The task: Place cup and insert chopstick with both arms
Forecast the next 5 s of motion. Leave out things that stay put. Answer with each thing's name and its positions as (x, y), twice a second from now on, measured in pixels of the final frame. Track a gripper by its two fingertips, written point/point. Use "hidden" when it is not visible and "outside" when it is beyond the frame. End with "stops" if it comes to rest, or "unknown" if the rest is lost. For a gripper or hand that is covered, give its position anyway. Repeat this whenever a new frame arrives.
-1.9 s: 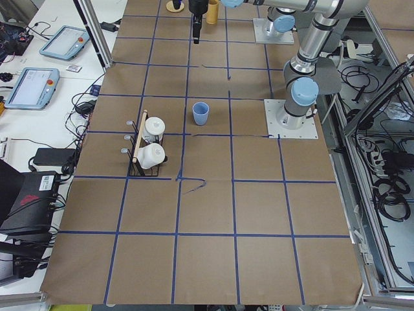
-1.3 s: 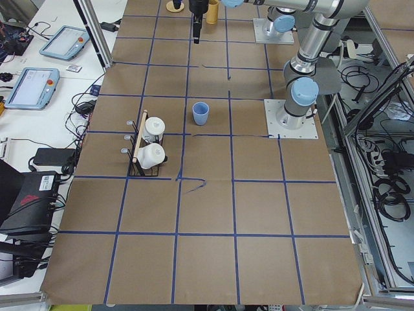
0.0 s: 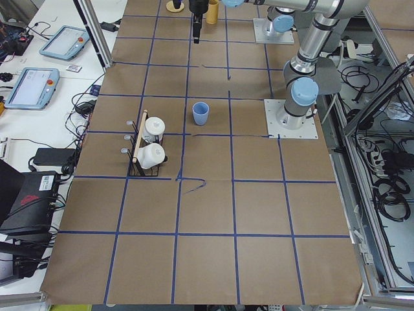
light blue cup: (201, 113) (201, 113) (201, 113) (200, 113) (199, 113) (198, 113) (197, 113) (198, 114) (198, 114) (195, 100) (187, 83)
robot's left gripper: (197, 44)/(198, 31) (202, 55)/(202, 42) (205, 95)/(206, 82) (207, 112)/(208, 101) (205, 113)/(206, 104) (205, 113)/(205, 106) (205, 113)/(205, 108) (204, 113)/(205, 103) (203, 113)/(205, 103) (199, 101)/(199, 100) (187, 67)/(187, 66)
robot's right gripper: outside outside outside outside outside outside outside outside (204, 0)/outside outside outside

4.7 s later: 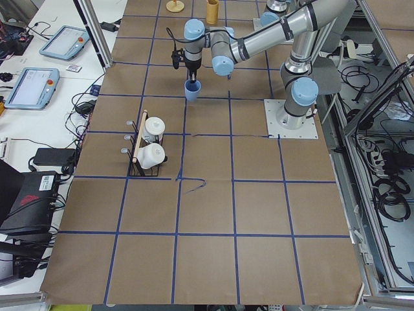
light blue cup: (192, 90) (183, 76) (174, 63) (168, 56) stops
pink chopstick: hidden hidden hidden hidden hidden hidden (180, 14) (175, 20) (169, 27) (165, 33) (166, 40)
robot's left gripper: (193, 85)/(193, 84) (181, 55)/(181, 55) (172, 50)/(172, 50) (169, 53)/(170, 46) (163, 45)/(164, 33) (171, 30)/(171, 17) (194, 39)/(192, 27) (200, 46)/(203, 34) stops
robot's right gripper: outside outside outside outside outside outside (174, 0)/outside (167, 10)/(166, 9) (162, 16)/(161, 15) (161, 23)/(160, 22) (161, 30)/(160, 29)

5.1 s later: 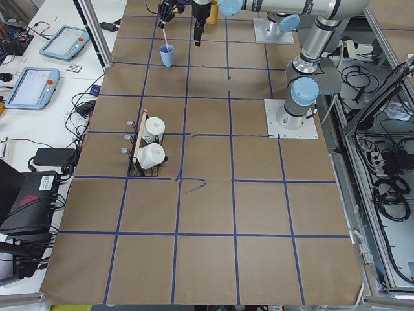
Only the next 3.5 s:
pink chopstick: (166, 41) (162, 45) (159, 48) stops
robot's right gripper: (161, 30)/(161, 30) (161, 29)/(159, 27) (161, 16)/(159, 13) (179, 0)/outside outside outside stops

